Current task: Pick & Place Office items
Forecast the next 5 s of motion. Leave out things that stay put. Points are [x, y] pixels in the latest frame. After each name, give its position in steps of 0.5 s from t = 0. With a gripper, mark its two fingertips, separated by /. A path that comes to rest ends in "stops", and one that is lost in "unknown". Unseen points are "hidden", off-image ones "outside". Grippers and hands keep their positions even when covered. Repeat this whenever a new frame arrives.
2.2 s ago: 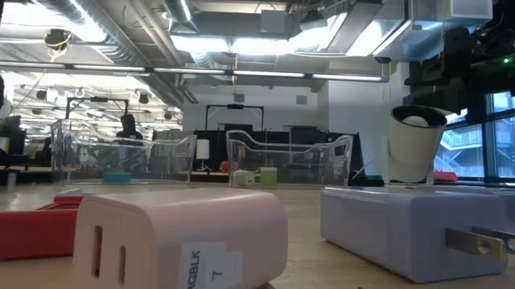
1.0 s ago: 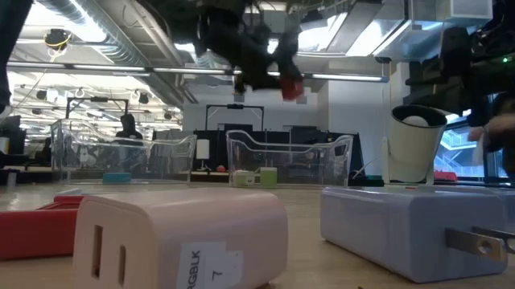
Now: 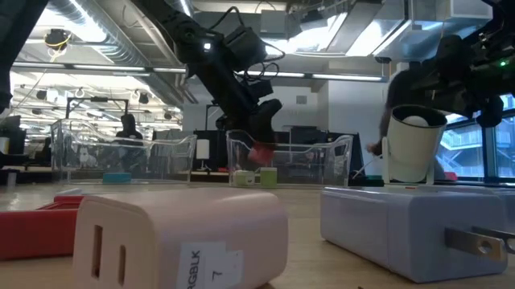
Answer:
red charger block: [262, 153] [260, 162] [259, 170] [258, 175] [258, 179] stops
robot's left gripper: [263, 149]/[274, 149] [257, 154]/[269, 155] [258, 152]/[272, 153] [275, 127]/[290, 126] [301, 82]/[316, 76] [313, 69]/[331, 58] [319, 64]/[338, 50] [320, 63]/[337, 52] [318, 66]/[334, 58] [284, 64]/[301, 59] [272, 51]/[289, 41]
robot's right gripper: [412, 88]/[426, 103] [412, 88]/[426, 103] [412, 88]/[425, 103] [407, 85]/[418, 102] [401, 75]/[404, 95] [419, 123]/[411, 137] [436, 168]/[426, 174] [443, 198]/[435, 196] [439, 199]/[436, 199] [380, 122]/[386, 129] [347, 17]/[355, 23]

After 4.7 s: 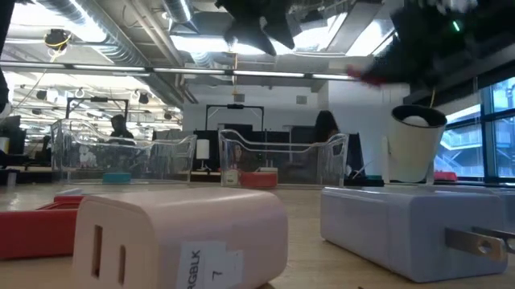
flat red case: [365, 76] hidden [311, 1] [293, 1] [283, 1] [280, 3] [279, 3] [278, 2] [278, 1] [172, 53] [141, 97]
robot's left gripper: [276, 54]/[293, 48] [280, 51]/[297, 35] [287, 5]/outside [271, 1]/outside [281, 8]/outside [277, 13]/outside [280, 7]/outside [281, 5]/outside [281, 5]/outside [228, 17]/[232, 13] [128, 91]/[133, 92]
robot's right gripper: [360, 75]/[367, 81] outside/[347, 4] outside/[317, 2] [296, 1]/[302, 3] [280, 5]/[287, 4] [284, 10]/[291, 8] [284, 10]/[290, 8] [282, 8]/[290, 6] [279, 10]/[290, 14] [306, 36]/[315, 45] [318, 69]/[329, 86]

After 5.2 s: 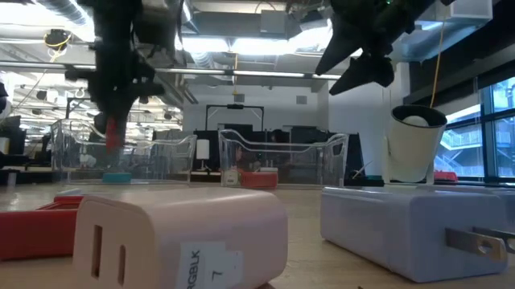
flat red case: [113, 135] [105, 147] [97, 160] [93, 165] stops
lavender charger block: [481, 206] [481, 206] [481, 206] [481, 206] [481, 206] [481, 206] [481, 206] [473, 206] [402, 168] [315, 101] [273, 51]
robot's left gripper: [113, 128]/[119, 129] [94, 149]/[99, 152] [93, 147]/[101, 152] [114, 117]/[122, 122] [121, 111]/[133, 111] [125, 87]/[140, 83] [173, 22]/[187, 11] outside outside outside [207, 9]/[217, 3]
robot's right gripper: [316, 76]/[330, 95] [315, 93]/[335, 114] [333, 93]/[353, 121] [426, 103]/[408, 137] outside/[434, 130] outside/[457, 172] outside/[424, 204] outside/[432, 226] [422, 197]/[390, 186] [292, 99]/[303, 108] [258, 39]/[268, 60]

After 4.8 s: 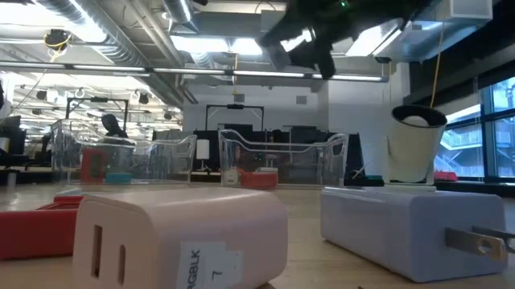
lavender charger block: [274, 51] [274, 54] [282, 70] [291, 101] [292, 128] [283, 147] [283, 157] [288, 167] [296, 180] stops
robot's left gripper: [207, 4]/outside [206, 14]/[215, 10] [208, 28]/[215, 26] [208, 38]/[213, 36] [209, 39]/[216, 36] [210, 39]/[217, 36] [208, 40]/[215, 37] [208, 40]/[215, 38] [204, 43]/[211, 41] stops
robot's right gripper: [260, 45]/[270, 62] [260, 46]/[270, 65] [269, 66]/[282, 82] [278, 108]/[293, 121] [267, 116]/[282, 126] [267, 150]/[282, 153] [268, 162]/[284, 164] [266, 161]/[284, 164] [286, 116]/[301, 124] [404, 85]/[408, 99] outside/[479, 157]

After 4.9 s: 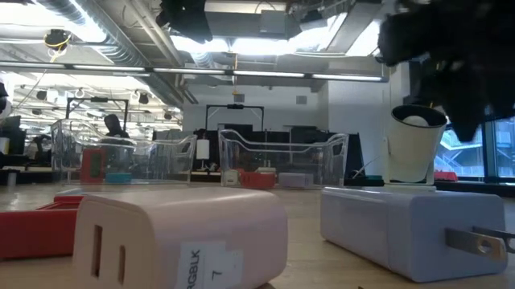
flat teal case: hidden hidden hidden hidden [504, 191] [365, 104] [299, 35] [279, 5] hidden hidden hidden
robot's left gripper: [205, 45]/[211, 42] [205, 45]/[211, 41] [203, 45]/[210, 42] [204, 45]/[210, 42] [204, 45]/[210, 42] [204, 45]/[212, 41] [214, 35]/[219, 29] [231, 5]/[235, 0] outside outside outside
robot's right gripper: [509, 122]/[470, 144] outside outside outside [511, 200]/[491, 197] [334, 83]/[346, 88] [284, 14]/[292, 29] outside outside outside outside

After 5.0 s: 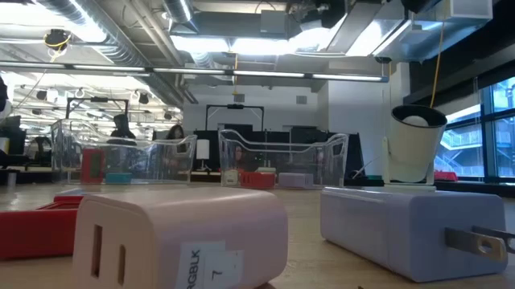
flat teal case: hidden hidden hidden hidden hidden hidden [146, 136] [144, 141] [139, 157] [137, 172] [142, 174]
robot's left gripper: outside outside outside outside outside [169, 63]/[170, 62] [142, 132]/[143, 131] [139, 137]/[141, 137] [136, 154]/[138, 154] [126, 160]/[131, 161] [160, 122]/[167, 120]
robot's right gripper: outside outside outside outside/[295, 6] outside/[317, 16] outside/[326, 33] outside/[329, 29] [324, 7]/[336, 58] [351, 37]/[362, 91] [346, 40]/[359, 91] [487, 21]/[443, 94]

